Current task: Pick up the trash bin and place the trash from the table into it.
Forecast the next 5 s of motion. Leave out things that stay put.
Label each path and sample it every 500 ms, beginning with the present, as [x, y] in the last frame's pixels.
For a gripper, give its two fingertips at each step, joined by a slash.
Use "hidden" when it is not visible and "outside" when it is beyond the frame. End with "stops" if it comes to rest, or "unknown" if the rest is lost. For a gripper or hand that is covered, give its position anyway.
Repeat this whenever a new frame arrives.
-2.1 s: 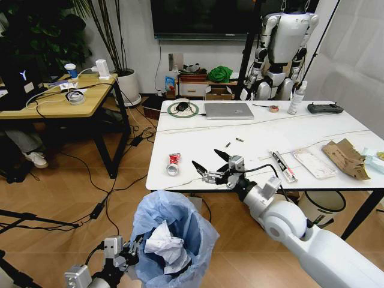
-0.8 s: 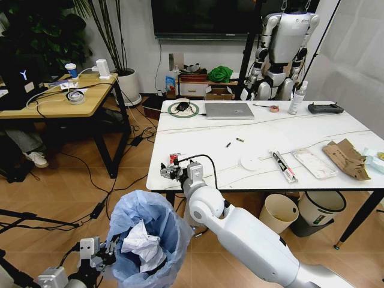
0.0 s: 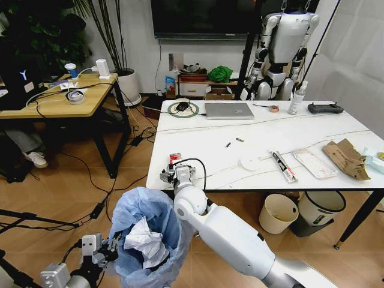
trash bin with blue liner: [152, 239] [152, 239] [152, 239] [160, 236] [159, 234] [158, 232] [157, 230] [160, 231] [166, 231] [171, 233] [170, 233]
crushed red soda can: [173, 164] [174, 164] [176, 163] [169, 142] [164, 162] [159, 182] [158, 198] [161, 214] [162, 218] [167, 219] [166, 218]
robot's left gripper: [121, 229]/[122, 229] [122, 229]/[122, 229] [122, 228]/[123, 228] [130, 225]/[130, 225] [130, 222]/[130, 222] [130, 220]/[130, 220] [129, 220]/[129, 220] [129, 220]/[129, 220] [136, 220]/[136, 220] [141, 220]/[141, 220] [140, 220]/[140, 220]
robot's right gripper: [185, 166]/[165, 170] [183, 166]/[168, 169] [180, 166]/[171, 168] [172, 145]/[162, 146] [170, 164]/[158, 168] [166, 197]/[155, 204] [167, 197]/[152, 207] [174, 193]/[150, 209] [215, 145]/[196, 149] [251, 144]/[233, 148] [251, 158]/[234, 163]

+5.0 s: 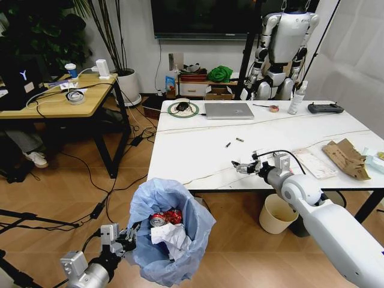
white plastic cup lid: [251, 163] [251, 163] [249, 161] [246, 157] [221, 155] [183, 170] [167, 200] [171, 210] [182, 226] stops
robot's right gripper: [251, 158]/[234, 162] [250, 160]/[234, 164] [246, 161]/[238, 164] [243, 163]/[243, 163] [222, 143]/[221, 143] [167, 186]/[167, 186] [162, 208]/[162, 208] [170, 198]/[163, 212] [185, 168]/[168, 189] [247, 124]/[227, 128] [234, 134]/[216, 135]

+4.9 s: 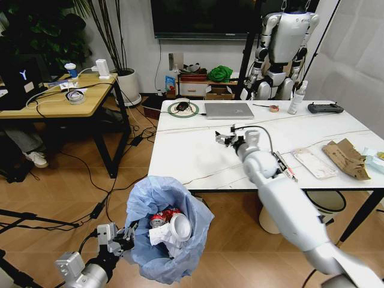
small battery: [228, 145] hidden hidden [228, 145] [228, 144] [225, 139] [204, 146] [161, 181] hidden hidden hidden
robot's right gripper: [236, 132]/[217, 133] [236, 139]/[218, 141] [234, 142]/[216, 143] [234, 144]/[219, 145] [230, 146]/[224, 146] [228, 147]/[228, 147] [209, 124]/[208, 125] [160, 185]/[160, 185] [168, 188]/[164, 198] [220, 119]/[205, 127] [256, 124]/[239, 128]

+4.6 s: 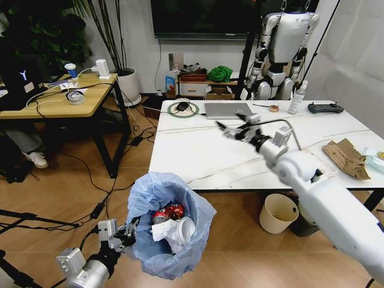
robot's right gripper: [237, 115]/[220, 122] [253, 128]/[237, 132] [242, 131]/[227, 134] [247, 137]/[232, 139] [246, 140]/[231, 143] [244, 141]/[235, 142] [243, 141]/[238, 142] [241, 142]/[239, 142] [241, 139]/[238, 139] [243, 139]/[238, 140] [248, 139]/[234, 141]

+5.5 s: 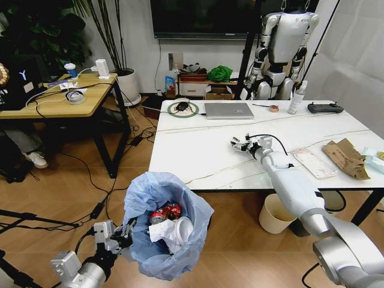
trash bin with blue liner: [167, 226] [167, 226] [167, 226] [169, 227] [169, 226] [167, 224] [167, 224] [169, 223] [171, 225] [173, 229] [171, 234]
crushed red soda can: [165, 214] [165, 214] [166, 214] [167, 214] [167, 214] [166, 213] [166, 212] [166, 212] [167, 214] [169, 217] [168, 222]
white plastic cup lid: [184, 230] [184, 230] [184, 230] [185, 231] [185, 230] [185, 229] [185, 229] [185, 228] [186, 230] [188, 235] [186, 239]
small battery: [236, 139] [236, 139] [236, 139] [238, 129] [188, 127] [154, 191] [172, 225] hidden hidden hidden hidden
robot's right gripper: [248, 139]/[233, 142] [243, 140]/[235, 142] [240, 142]/[239, 142] [241, 133]/[240, 133] [199, 127]/[199, 127] [163, 193]/[162, 193] [168, 181]/[164, 193] [238, 110]/[220, 121] [305, 149]/[283, 152] [340, 191]/[312, 192] [329, 201]/[303, 201]

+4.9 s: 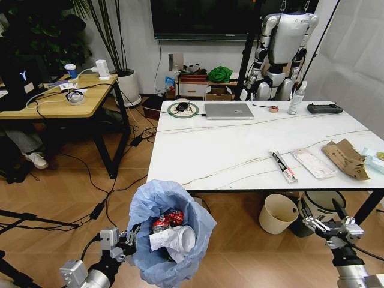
long narrow chopstick wrapper: [283, 166] [269, 167] [254, 167] [239, 167] [237, 167] [236, 167] [235, 167] [235, 167] [235, 167] [232, 160] [224, 143]
robot's left gripper: [140, 221]/[140, 221] [142, 221]/[142, 221] [142, 221]/[142, 221] [143, 221]/[143, 221] [142, 227]/[142, 227] [137, 228]/[137, 228] [136, 227]/[136, 227] [134, 224]/[134, 224] stops
robot's right gripper: [332, 200]/[305, 201] [328, 201]/[302, 202] [328, 201]/[302, 202] [329, 201]/[303, 202] [320, 190]/[291, 192] [283, 171]/[261, 176] [263, 163]/[244, 166] [249, 170]/[231, 174] [245, 174]/[234, 177] [241, 177]/[240, 178] [238, 156]/[238, 156]

